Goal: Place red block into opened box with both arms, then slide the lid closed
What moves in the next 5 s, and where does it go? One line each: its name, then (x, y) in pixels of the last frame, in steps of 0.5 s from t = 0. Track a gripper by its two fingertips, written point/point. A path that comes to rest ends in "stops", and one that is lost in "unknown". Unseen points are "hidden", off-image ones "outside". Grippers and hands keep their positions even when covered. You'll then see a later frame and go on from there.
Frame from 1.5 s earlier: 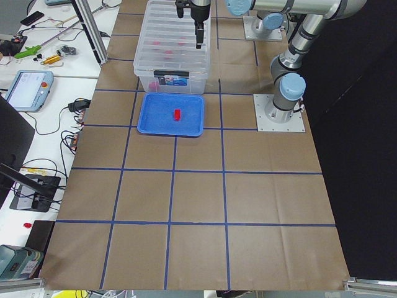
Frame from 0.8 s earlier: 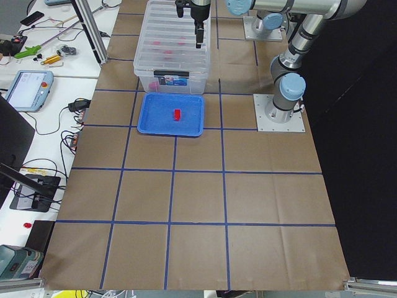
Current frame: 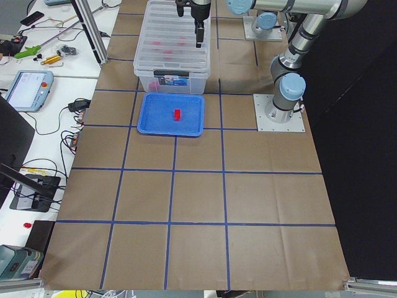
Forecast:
clear ribbed plastic lid: (175, 34) (175, 34) (175, 34) (175, 34) (175, 30) (176, 26) (177, 21) (177, 16) (178, 12) stops
robot's left gripper: (198, 48)/(197, 36) (198, 48)/(197, 36) (198, 48)/(197, 36) (198, 48)/(197, 35) (198, 48)/(197, 35) (198, 48)/(197, 36) (195, 49)/(200, 37) (188, 55)/(202, 46) (177, 67)/(196, 64) (169, 82)/(187, 81) (169, 99)/(186, 99)
robot's right gripper: outside (185, 5)/outside (186, 7)/outside (187, 8)/(187, 0) (187, 8)/outside (186, 4)/outside (187, 1)/outside outside outside outside outside

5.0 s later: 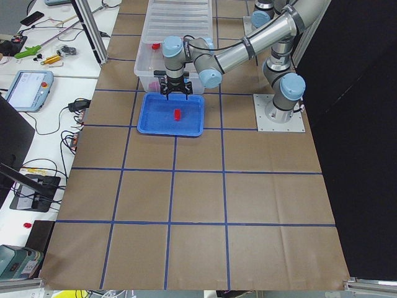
red block: (177, 115) (177, 115) (177, 115) (177, 112) (176, 107) (176, 95) (177, 79) (179, 64) hidden hidden hidden
robot's left gripper: (169, 100)/(186, 100) (168, 110)/(184, 109) (169, 113)/(185, 112) (172, 114)/(179, 114) (172, 110)/(178, 110) (175, 90)/(182, 90) (176, 66)/(182, 66) (177, 62)/(183, 62) (173, 72)/(179, 72) (174, 79)/(179, 78) (170, 71)/(184, 70)

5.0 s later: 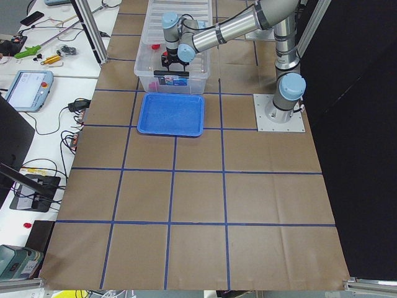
clear ribbed plastic lid: (179, 11) (179, 11) (179, 11) (179, 11) (179, 11) (179, 11) (179, 12) (178, 13) (177, 16) (177, 19) (176, 22)
robot's left gripper: (170, 69)/(185, 68) (177, 49)/(193, 45) (184, 43)/(199, 36) (181, 42)/(191, 33) (181, 41)/(184, 30) stops
robot's right gripper: outside outside outside outside outside outside outside outside outside outside (192, 0)/outside

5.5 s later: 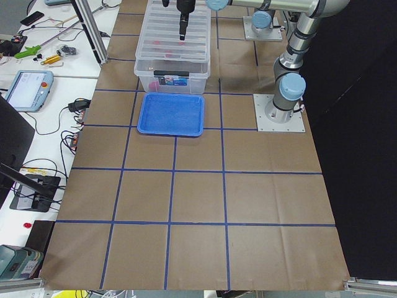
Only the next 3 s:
clear ribbed plastic lid: (176, 26) (176, 30) (175, 33) (175, 36) stops
robot's right gripper: (191, 3)/outside (191, 6)/outside (190, 9)/(191, 0) (188, 6)/outside outside outside outside

